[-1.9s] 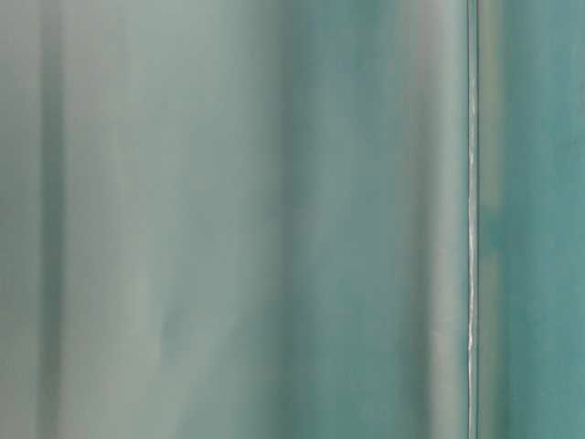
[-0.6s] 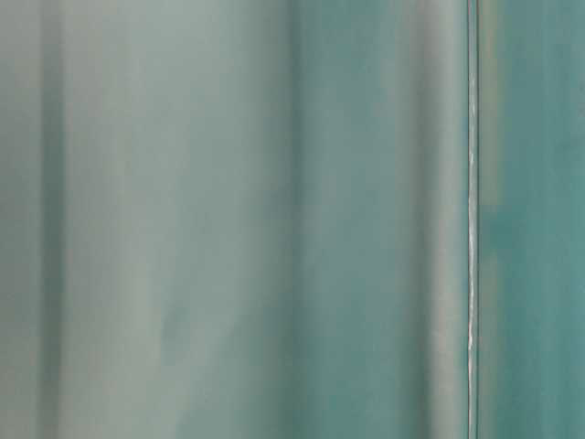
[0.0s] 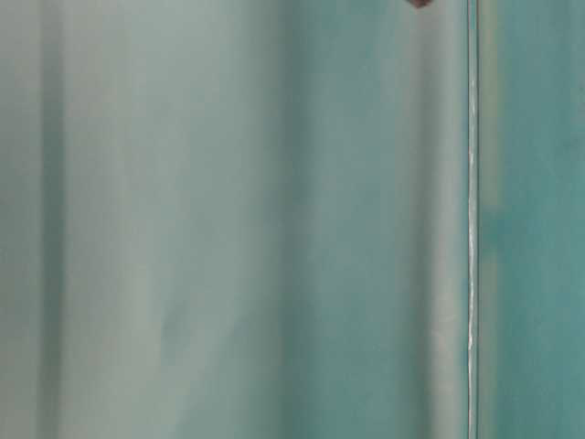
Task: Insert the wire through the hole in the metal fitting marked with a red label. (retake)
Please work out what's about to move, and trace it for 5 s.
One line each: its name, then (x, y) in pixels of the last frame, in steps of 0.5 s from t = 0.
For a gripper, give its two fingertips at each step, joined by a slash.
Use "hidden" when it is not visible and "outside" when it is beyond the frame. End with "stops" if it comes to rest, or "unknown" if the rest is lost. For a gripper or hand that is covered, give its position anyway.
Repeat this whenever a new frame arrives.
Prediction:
thin white wire: hidden hidden hidden hidden hidden hidden hidden hidden (527, 108) (516, 99) (522, 91)
right gripper: (419, 5)/(448, 0) (504, 46)/(534, 20) outside outside outside outside outside outside (524, 99)/(532, 91) (512, 88)/(521, 79) (518, 73)/(527, 66)

